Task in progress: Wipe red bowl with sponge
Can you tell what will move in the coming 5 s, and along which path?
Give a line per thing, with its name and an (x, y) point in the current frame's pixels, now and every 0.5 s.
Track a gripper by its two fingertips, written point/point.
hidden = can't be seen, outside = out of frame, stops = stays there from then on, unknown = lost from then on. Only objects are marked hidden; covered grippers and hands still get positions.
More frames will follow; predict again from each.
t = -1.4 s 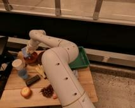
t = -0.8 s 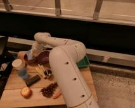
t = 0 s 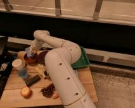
blue sponge: (29, 52) (28, 54) (30, 53) (29, 52) (26, 54) (30, 54) (31, 52) (27, 53) (29, 55) (30, 53) (27, 53)
robot's right gripper: (34, 52)/(34, 52) (31, 53)/(32, 53) (35, 54)/(36, 54) (34, 51)/(34, 51) (30, 54)/(31, 54) (35, 54)/(35, 54) (36, 52)/(37, 52) (30, 52)/(31, 52) (35, 55)/(36, 55) (35, 52)/(36, 52) (32, 53)/(32, 53)

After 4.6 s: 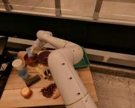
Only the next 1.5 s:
blue sponge: (30, 52) (27, 54) (30, 54) (29, 52)
robot's right gripper: (35, 52)/(35, 52) (32, 53)/(32, 53) (35, 54)/(36, 54) (33, 51)/(34, 51)

